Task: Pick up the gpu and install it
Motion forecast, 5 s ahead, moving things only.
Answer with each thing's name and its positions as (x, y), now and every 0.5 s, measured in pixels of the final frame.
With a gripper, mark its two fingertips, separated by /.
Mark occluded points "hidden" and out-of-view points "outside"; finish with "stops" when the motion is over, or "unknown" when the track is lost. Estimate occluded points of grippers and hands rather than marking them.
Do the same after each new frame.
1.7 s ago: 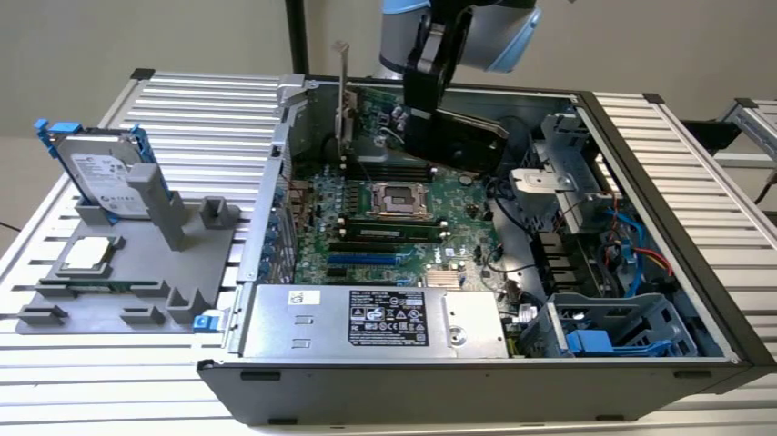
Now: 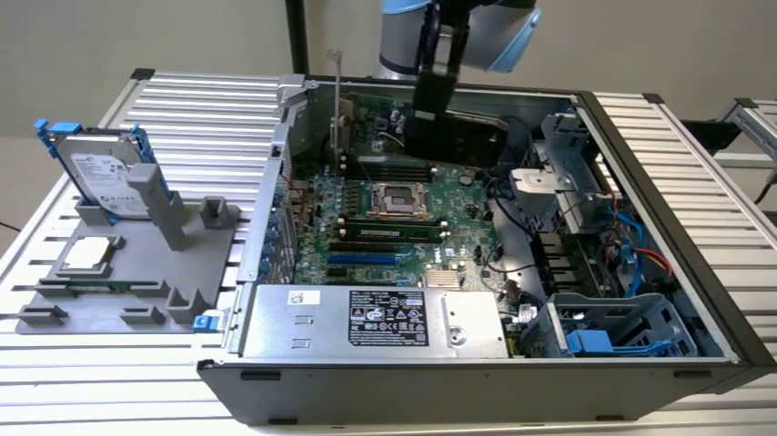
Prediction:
graphics card: (419, 130) (418, 130) (418, 130) (418, 131) (418, 132) (418, 133) (418, 137) (418, 141) (418, 144) stops
gripper: (424, 126)/(424, 126) (424, 126)/(424, 126) (424, 126)/(424, 126) (423, 126)/(423, 126) (423, 126)/(423, 126) (423, 128)/(423, 128) (424, 132)/(424, 132) (425, 137)/(425, 137) (425, 139)/(425, 139) stops

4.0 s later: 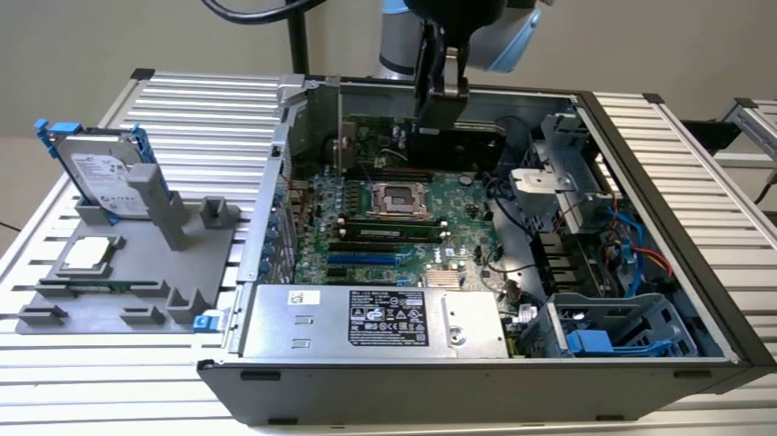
graphics card: (418, 144) (418, 146) (418, 148) (418, 150) (418, 152) (418, 153) (418, 153) (417, 154) (416, 157) stops
gripper: (425, 139)/(425, 139) (425, 141)/(425, 141) (424, 144)/(424, 144) (424, 146)/(424, 146) (423, 148)/(423, 148) (423, 149)/(423, 149) (423, 149)/(423, 149) (422, 151)/(422, 151) (422, 153)/(422, 153) stops

